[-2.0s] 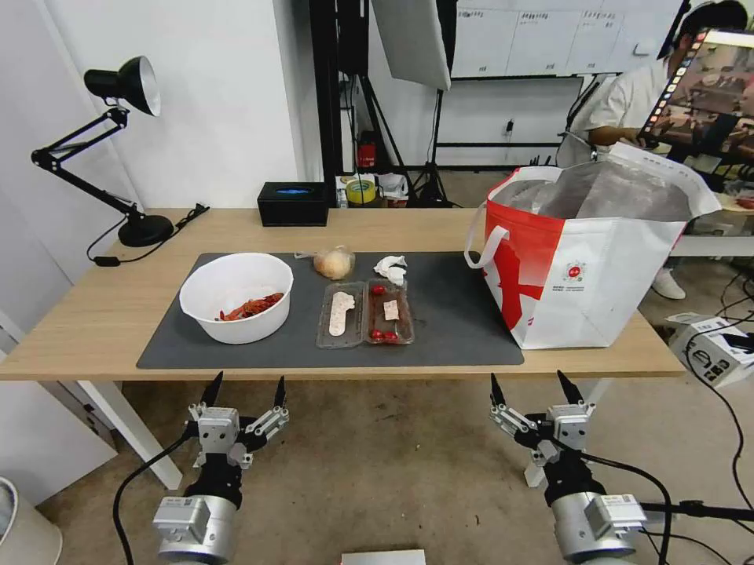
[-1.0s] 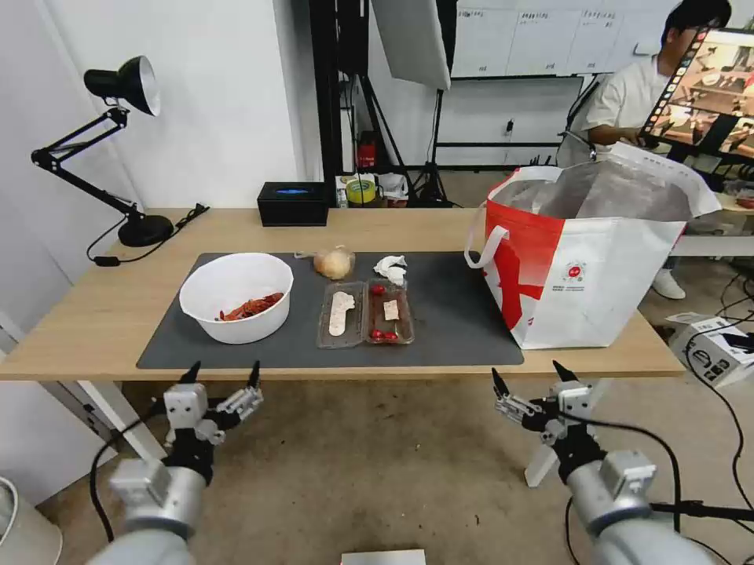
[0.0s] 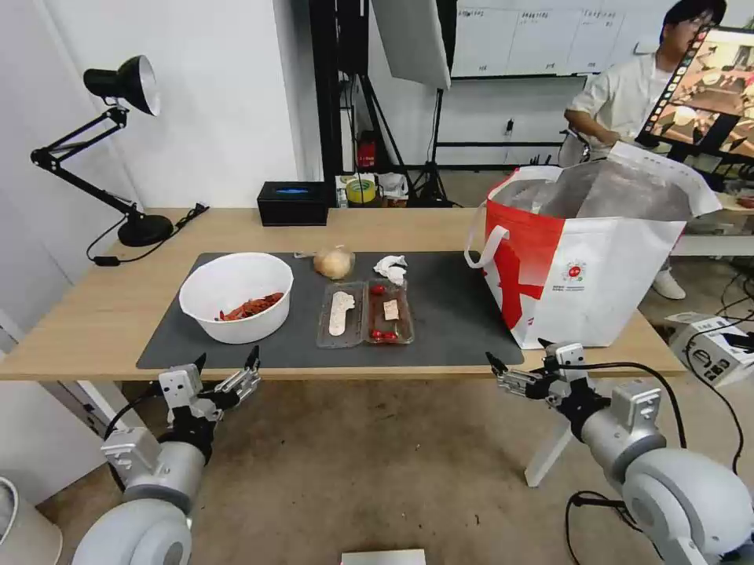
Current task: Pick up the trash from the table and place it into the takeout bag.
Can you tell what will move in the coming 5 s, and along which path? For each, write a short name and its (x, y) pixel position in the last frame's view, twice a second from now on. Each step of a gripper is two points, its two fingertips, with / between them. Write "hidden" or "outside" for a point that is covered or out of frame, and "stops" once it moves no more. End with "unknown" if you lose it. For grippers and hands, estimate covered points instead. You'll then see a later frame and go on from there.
clear plastic clamshell box: (365, 314) (365, 314) (365, 314) (365, 314) (365, 314) (365, 313) (365, 311) (373, 308) (385, 306) stops
robot's left gripper: (204, 358)/(258, 348) (250, 358)/(280, 324) (295, 354)/(318, 319) (348, 351)/(372, 317) (356, 357)/(381, 323) (349, 355)/(374, 321) (341, 347)/(363, 312) (339, 318)/(360, 283) (369, 310)/(395, 279) (365, 300)/(405, 284) (373, 303)/(394, 316)
robot's right gripper: (540, 342)/(489, 356) (527, 342)/(477, 356) (526, 343)/(476, 357) (532, 346)/(482, 360) (534, 350)/(484, 363) (534, 352)/(484, 365) (530, 354)/(480, 367) (530, 355)/(480, 368) (536, 359)/(485, 372) (542, 362)/(490, 373) (527, 345)/(483, 340)

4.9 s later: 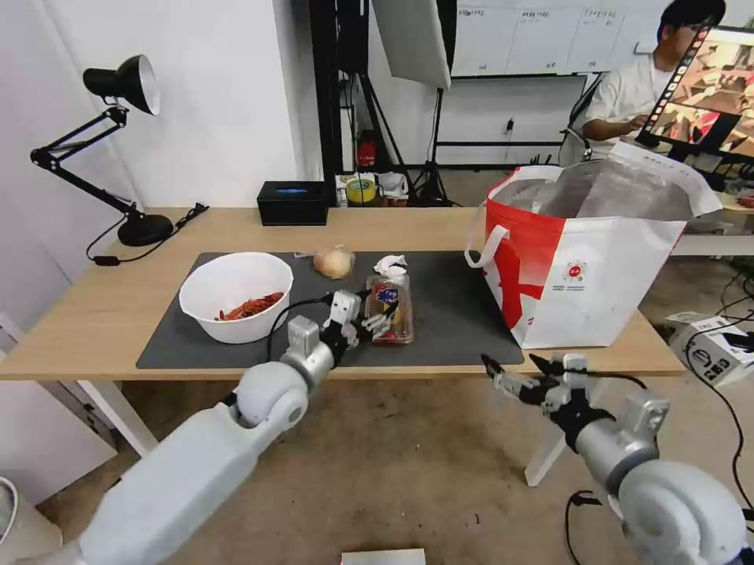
clear plastic clamshell box: (388, 310) (388, 310) (388, 310) (388, 310) (388, 310) (388, 310) (388, 310) (386, 310) (384, 310) (386, 308) (417, 259)
robot's left gripper: (370, 294)/(397, 306) (391, 315)/(394, 316) (384, 319)/(384, 319) (381, 317)/(381, 317) (380, 314)/(381, 314) (386, 316)/(386, 316) (385, 314)/(385, 314) (391, 317)/(392, 317) (388, 314)/(388, 314) (372, 313)/(372, 313) (331, 328)/(334, 330)
robot's right gripper: (530, 356)/(484, 356) (509, 314)/(475, 298) (472, 294)/(444, 275) (448, 295)/(418, 276) (428, 300)/(397, 281) (411, 306)/(379, 288) (401, 306)/(369, 287) (395, 304)/(365, 286) (391, 306)/(378, 298) (388, 295)/(388, 295) (426, 223)/(426, 223)

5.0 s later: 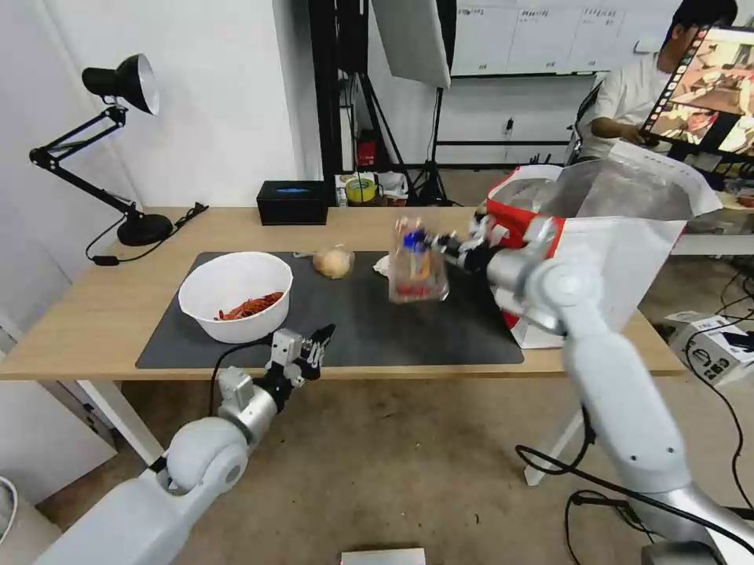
clear plastic clamshell box: (417, 259) (566, 148) (586, 163) (581, 174) hidden hidden hidden hidden hidden hidden hidden
robot's left gripper: (331, 328)/(334, 330) (289, 338)/(324, 353) (276, 341)/(322, 360) (278, 344)/(324, 364) (280, 347)/(326, 369) (265, 343)/(313, 363) (241, 346)/(289, 365) (215, 355)/(264, 370) (213, 363)/(262, 375) stops
robot's right gripper: (426, 223)/(426, 223) (599, 127)/(599, 127) (611, 151)/(611, 151) (595, 162)/(595, 162) (589, 177)/(574, 157) (563, 161)/(530, 132) (489, 277)/(443, 294) (500, 340)/(454, 355) (490, 361)/(445, 373) (485, 353)/(440, 365) (431, 290)/(389, 300)

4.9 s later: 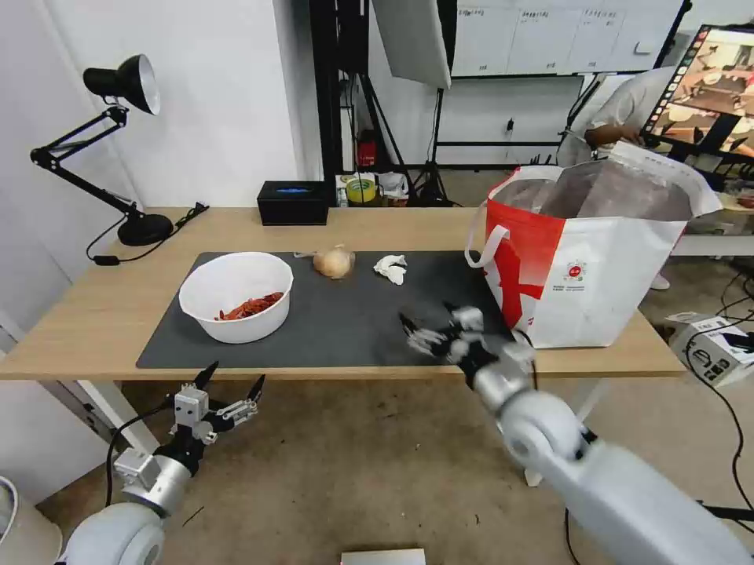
crumpled white tissue: (390, 268) (390, 268) (390, 268) (390, 268) (390, 268) (394, 264) (425, 193) (526, 178) (604, 172) hidden hidden
robot's right gripper: (442, 304)/(400, 316) (414, 254)/(374, 256) (401, 259)/(364, 259) (399, 266)/(364, 267) (391, 272)/(376, 273) (384, 264)/(384, 264) (421, 197)/(421, 197) (574, 153)/(574, 153) (596, 181)/(586, 179) (604, 189)/(563, 181) (572, 192)/(521, 188)

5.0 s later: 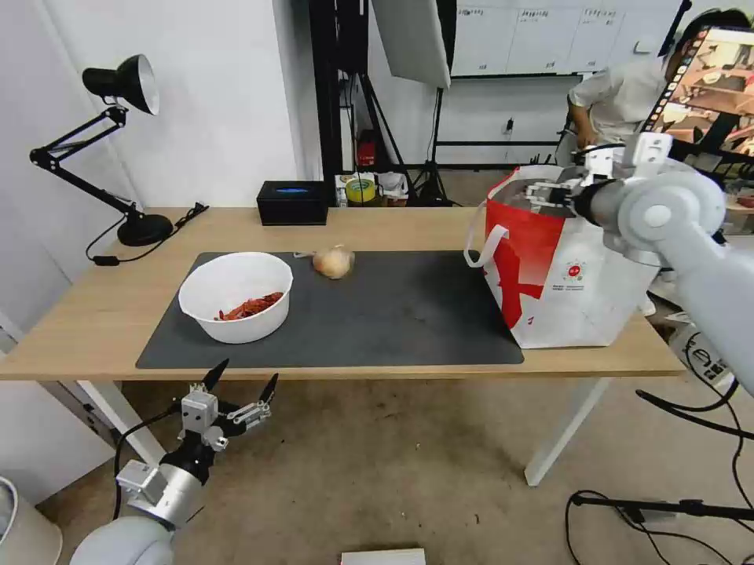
robot's left gripper: (226, 362)/(277, 376) (236, 347)/(288, 356) (238, 332)/(291, 341) (238, 329)/(291, 338) (237, 331)/(290, 340) (239, 335)/(292, 344) (240, 334)/(293, 344) (234, 332)/(289, 344) (225, 338)/(279, 350) (219, 352)/(272, 363) (213, 370)/(266, 381)
robot's right gripper: (572, 192)/(521, 188) (571, 151)/(522, 179) (560, 184)/(513, 209) (555, 191)/(507, 211) (558, 202)/(506, 207) (576, 213)/(522, 220) (587, 174)/(533, 170) (560, 217)/(508, 214) (531, 299)/(481, 301) (513, 352)/(464, 357) (505, 365)/(457, 371)

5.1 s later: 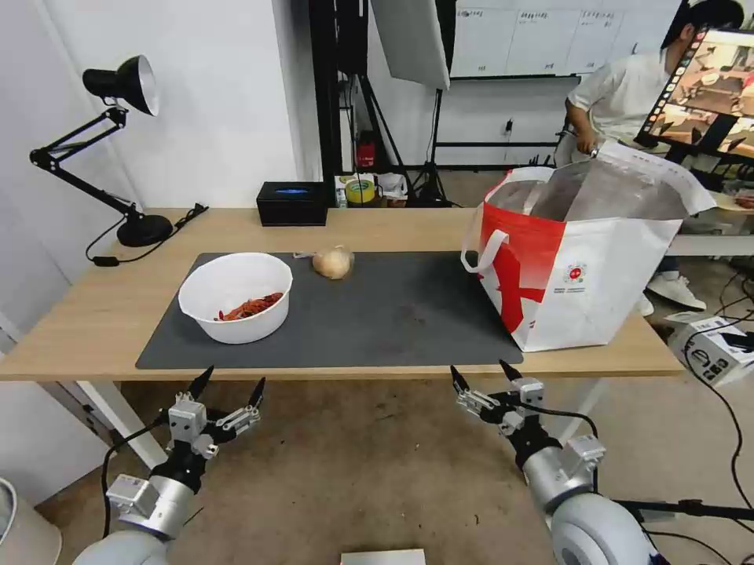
robot's left gripper: (212, 370)/(265, 381) (211, 350)/(265, 359) (212, 341)/(268, 349) stops
robot's right gripper: (502, 365)/(454, 370) (434, 298)/(391, 307) (388, 247)/(347, 253) (353, 234)/(314, 238) (357, 244)/(320, 252) (353, 255)/(318, 265) (351, 254)/(317, 266) (352, 253)/(319, 268) (351, 252)/(319, 267) (345, 257)/(324, 267) (335, 265)/(332, 266)

